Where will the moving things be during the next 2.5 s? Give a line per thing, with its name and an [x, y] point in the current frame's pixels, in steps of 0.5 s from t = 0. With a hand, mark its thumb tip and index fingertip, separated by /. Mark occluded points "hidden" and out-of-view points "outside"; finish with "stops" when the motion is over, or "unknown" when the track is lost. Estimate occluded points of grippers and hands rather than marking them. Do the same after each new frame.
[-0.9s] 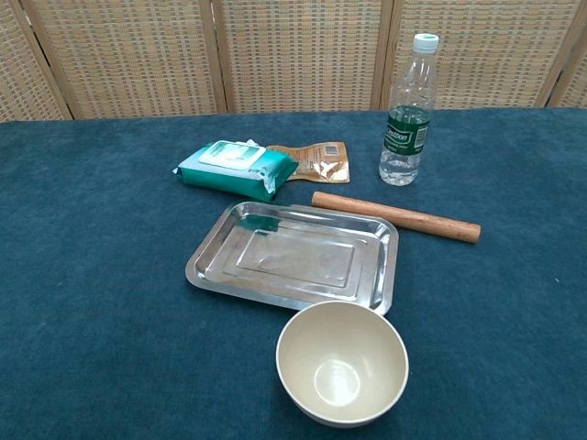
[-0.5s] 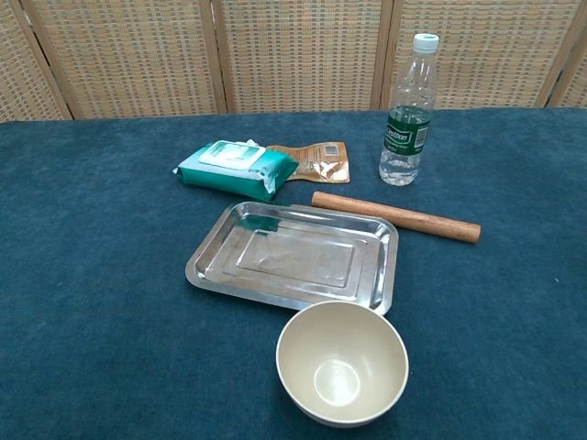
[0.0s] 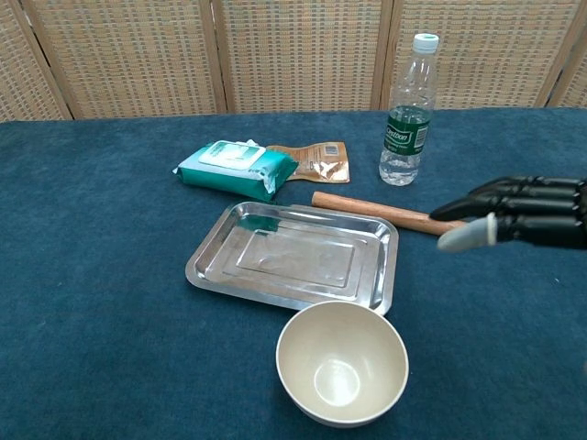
beige bowl: [342, 364] [342, 364] [349, 369] [325, 274] [305, 241] [296, 236]
five-fingered robot hand: [585, 368]/[440, 244] [477, 427]/[362, 365] [419, 414]/[393, 395] [376, 316]/[375, 305] [345, 274]/[343, 265] [349, 263]/[292, 217]

